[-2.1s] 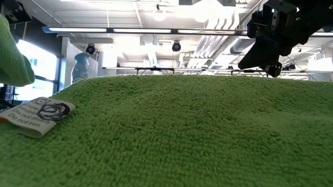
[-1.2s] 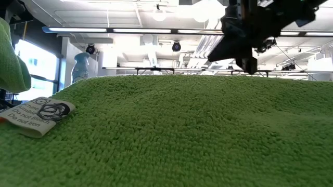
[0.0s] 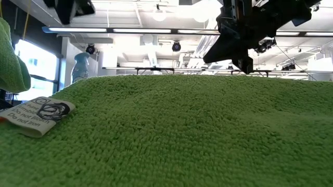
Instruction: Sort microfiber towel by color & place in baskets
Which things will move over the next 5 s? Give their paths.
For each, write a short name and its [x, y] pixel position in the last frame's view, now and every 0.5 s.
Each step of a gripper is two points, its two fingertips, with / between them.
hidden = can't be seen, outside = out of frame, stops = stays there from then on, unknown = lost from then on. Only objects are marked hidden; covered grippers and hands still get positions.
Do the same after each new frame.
green microfiber towel: [8, 63] [8, 63] [8, 63] [7, 63] [7, 61] [15, 39] [20, 15] hidden hidden hidden hidden
robot's left gripper: [66, 28]/[53, 15] [52, 44]/[38, 27] [18, 62]/outside [19, 72]/outside outside [42, 17]/[42, 17] outside outside outside outside outside
robot's right gripper: [207, 71]/[207, 71] [217, 78]/[217, 78] [224, 83]/[224, 83] [225, 83]/[225, 83] [224, 82]/[224, 82] [224, 81]/[224, 81] [216, 78]/[216, 78] [206, 70]/[206, 70] [205, 70]/[205, 70] [209, 66]/[209, 66] [210, 66]/[210, 66]

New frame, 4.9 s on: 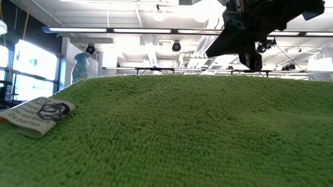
orange microfiber towel: hidden hidden hidden hidden hidden hidden hidden hidden hidden [236, 83] [233, 77]
robot's left gripper: outside outside outside outside [96, 19]/[96, 19] [110, 48]/[110, 48] [114, 50]/[114, 50] [114, 50]/[114, 50] [113, 48]/[113, 48] [95, 42]/[95, 42] [83, 41]/[83, 41]
robot's right gripper: [210, 66]/[210, 66] [209, 66]/[209, 66] [209, 67]/[209, 67] [209, 79]/[209, 79] [211, 92]/[211, 92] [242, 90]/[242, 90] [259, 107]/[260, 106] [254, 113]/[264, 112] [266, 126]/[267, 126] [240, 75]/[240, 75] [235, 31]/[235, 31]

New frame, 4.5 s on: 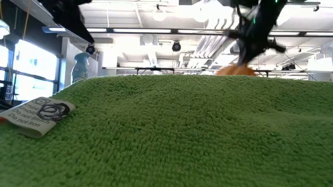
orange microfiber towel: [236, 83] [233, 77] [230, 70] [227, 66] hidden hidden hidden hidden [212, 46] [258, 45] [319, 50]
robot's left gripper: [95, 42]/[95, 42] [83, 41]/[83, 41] [83, 40]/[83, 40] [83, 40]/[83, 40] [84, 41]/[84, 41] [84, 41]/[84, 41] [84, 41]/[84, 41] [84, 41]/[84, 41] [84, 41]/[84, 41] [84, 41]/[84, 41] [85, 45]/[85, 45]
robot's right gripper: [240, 75]/[240, 75] [235, 31]/[235, 31] [229, 41]/[229, 41] [226, 42]/[231, 43] [224, 43]/[233, 44] [227, 85]/[237, 86] [217, 99]/[226, 101] [216, 84]/[216, 84] [216, 2]/[216, 2] outside outside

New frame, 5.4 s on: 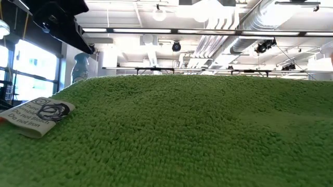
robot's left gripper: [92, 52]/[92, 52] [93, 52]/[93, 52] [93, 52]/[93, 52] [93, 52]/[93, 52] [93, 52]/[93, 52] [93, 52]/[93, 52] [93, 52]/[93, 52] [93, 52]/[93, 52] [93, 52]/[93, 52] [101, 40]/[100, 40] [85, 47]/[85, 46]
robot's right gripper: outside outside outside outside outside outside outside outside outside outside [261, 28]/[262, 29]

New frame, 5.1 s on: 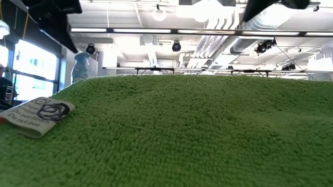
green microfiber towel: hidden hidden hidden hidden [66, 81] [82, 44] [60, 17] [8, 11] hidden hidden hidden
robot's left gripper: [79, 51]/[79, 51] [64, 73]/[64, 73] [61, 98]/[62, 99] [56, 103]/[56, 104] [76, 53]/[76, 53] outside outside outside outside outside outside
robot's right gripper: [251, 30]/[251, 30] [229, 36]/[229, 36] [227, 41]/[227, 41] [227, 43]/[227, 43] [219, 59]/[219, 59] [181, 78]/[181, 78] [182, 83]/[182, 83] [180, 81]/[180, 81] stops

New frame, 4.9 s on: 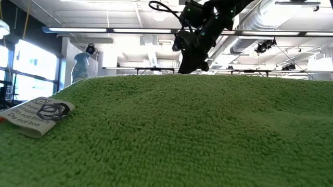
robot's left gripper: outside outside outside outside outside outside outside outside [54, 16]/[54, 16] [84, 9]/[84, 9] [86, 8]/[86, 8]
robot's right gripper: [179, 80]/[179, 80] [178, 79]/[178, 79] [174, 76]/[174, 76] [174, 76]/[174, 76] [174, 76]/[174, 76] [174, 76]/[174, 76] [174, 76]/[174, 76] [179, 77]/[179, 77] [202, 58]/[202, 58] [246, 38]/[246, 38] [281, 94]/[281, 94]

